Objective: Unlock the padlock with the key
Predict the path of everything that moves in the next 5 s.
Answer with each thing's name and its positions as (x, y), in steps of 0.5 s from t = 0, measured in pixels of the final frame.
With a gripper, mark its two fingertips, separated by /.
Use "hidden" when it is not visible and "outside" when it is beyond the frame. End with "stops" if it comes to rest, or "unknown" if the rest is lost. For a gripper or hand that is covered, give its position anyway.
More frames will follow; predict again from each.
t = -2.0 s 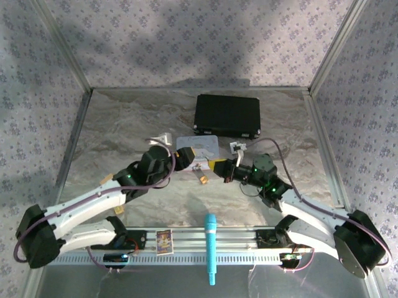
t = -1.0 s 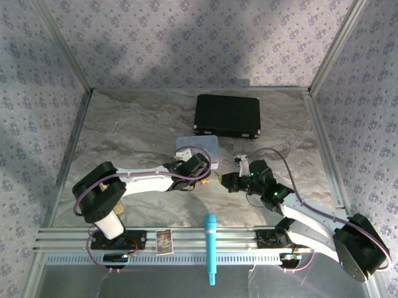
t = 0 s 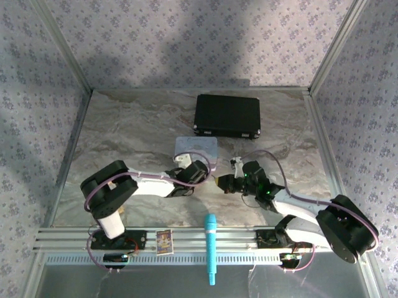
light blue tin box: (196, 153) (197, 153) (197, 152) (196, 150) (195, 147) (195, 146) (195, 146) (196, 146) (198, 146) (200, 147) (202, 147)
brass padlock: hidden hidden (202, 176) (204, 173) (205, 171) (205, 170) (205, 170) (206, 170) (207, 170) stops
robot's left gripper: (194, 173)/(199, 171) (203, 172)/(205, 171) (201, 169)/(202, 168) (202, 166)/(203, 165) (203, 164)/(204, 163) (203, 163)/(203, 162) (203, 163)/(204, 162) (205, 163)/(205, 162) (206, 164)/(206, 163) (207, 165)/(208, 164) (209, 165)/(210, 165)

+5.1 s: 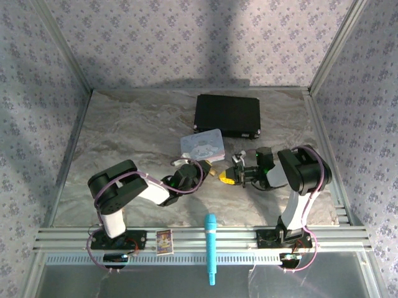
robot's left gripper: (210, 165)/(210, 165) (211, 166)/(211, 165) (212, 166)/(213, 166) (213, 166)/(214, 166) (212, 167)/(212, 166) (211, 168)/(211, 167) (208, 169)/(209, 168) (207, 170)/(210, 167) (211, 172)/(214, 168) (208, 175)/(215, 168) (206, 170)/(209, 166)
robot's right gripper: (220, 177)/(220, 177) (221, 177)/(221, 177) (223, 176)/(223, 176) (224, 174)/(224, 175) (221, 174)/(221, 174) (218, 175)/(218, 175) (216, 176)/(216, 176) (215, 177)/(215, 177) (212, 177)/(212, 177) (214, 174)/(214, 175) (214, 174)/(214, 174)

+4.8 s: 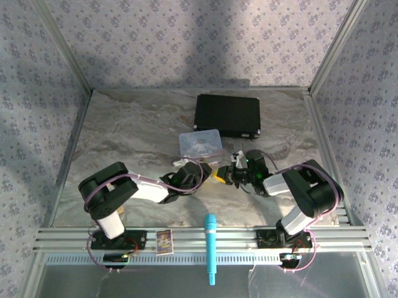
brass padlock: (208, 172) (208, 172) (208, 172) (208, 174) (208, 174) (207, 175) (207, 176) (206, 176) (204, 179) (201, 182) (200, 184)
small silver key: (212, 176) (212, 175) (212, 175) (212, 178) hidden hidden hidden (210, 181) (207, 183) (204, 187) (202, 189)
robot's left gripper: (206, 173)/(210, 168) (208, 168)/(208, 168) (207, 170)/(207, 170) (208, 173)/(208, 172) (208, 173)/(208, 173) (207, 174)/(207, 173) (206, 175)/(206, 174) (206, 175)/(206, 175) (205, 178)/(206, 178) (203, 180)/(203, 180) (193, 180)/(194, 180)
robot's right gripper: (214, 174)/(214, 174) (214, 174)/(214, 174) (214, 171)/(218, 175) (212, 181)/(218, 179) (210, 181)/(214, 178) (211, 179)/(212, 179) (211, 180)/(211, 180) (212, 179)/(214, 180) (215, 175)/(220, 175) (216, 156)/(224, 158) (214, 156)/(222, 157)

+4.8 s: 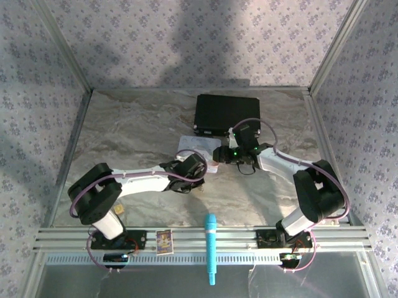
small silver key: (202, 189) hidden hidden hidden hidden hidden hidden (193, 188) hidden (197, 189) (200, 190)
robot's left gripper: (198, 181)/(199, 181) (189, 179)/(190, 179) (187, 180)/(191, 180) (187, 186)/(192, 187) (188, 184)/(194, 185) (191, 186)/(197, 187) (187, 175)/(210, 179) (164, 164)/(187, 161) (158, 169)/(179, 164) stops
robot's right gripper: (215, 157)/(224, 158) (213, 156)/(221, 157) (211, 156)/(219, 157) (210, 155)/(218, 156) (210, 155)/(218, 156) (211, 154)/(218, 156) (211, 154)/(227, 156) (204, 161)/(219, 157) (191, 184)/(202, 181) (191, 182)/(199, 179) (196, 181)/(198, 181)

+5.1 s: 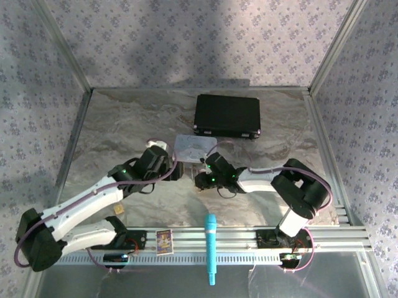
light blue tin box: (195, 152) (201, 151) (205, 151) (204, 152) (203, 151) (203, 150) (203, 149) (202, 148) (195, 149) (192, 148) (190, 147)
brass padlock: (197, 182) (202, 179) (208, 177) (216, 179) (220, 178) (224, 175) (227, 173) (228, 172) (227, 172) (233, 176) (235, 176)
small silver key: (200, 190) hidden hidden (216, 188) hidden hidden hidden hidden (227, 178) (232, 182) (234, 182)
robot's left gripper: (157, 164)/(179, 166) (186, 149)/(199, 164) (191, 156)/(199, 168) (200, 169)/(206, 179) (200, 167)/(205, 174) (201, 166)/(206, 172) (201, 165)/(206, 172) (199, 164)/(206, 171) (181, 158)/(195, 170) (162, 156)/(178, 165) (157, 154)/(176, 162)
robot's right gripper: (196, 181)/(198, 181) (201, 179)/(202, 179) (206, 178)/(208, 178) (214, 180)/(216, 181) (215, 175)/(216, 176) (215, 170)/(216, 171) (219, 162)/(220, 163) (221, 167)/(222, 168) (227, 172)/(229, 173) (234, 175)/(239, 176) (236, 169)/(251, 172)

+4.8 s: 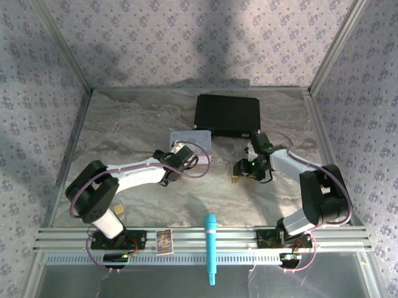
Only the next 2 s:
robot's left gripper: (159, 156)/(176, 165) (130, 141)/(154, 141) (106, 145)/(128, 141) (112, 146)/(133, 144) unknown
robot's right gripper: (235, 174)/(246, 177) (249, 140)/(270, 141) (272, 148)/(293, 151) (266, 144)/(287, 145) unknown

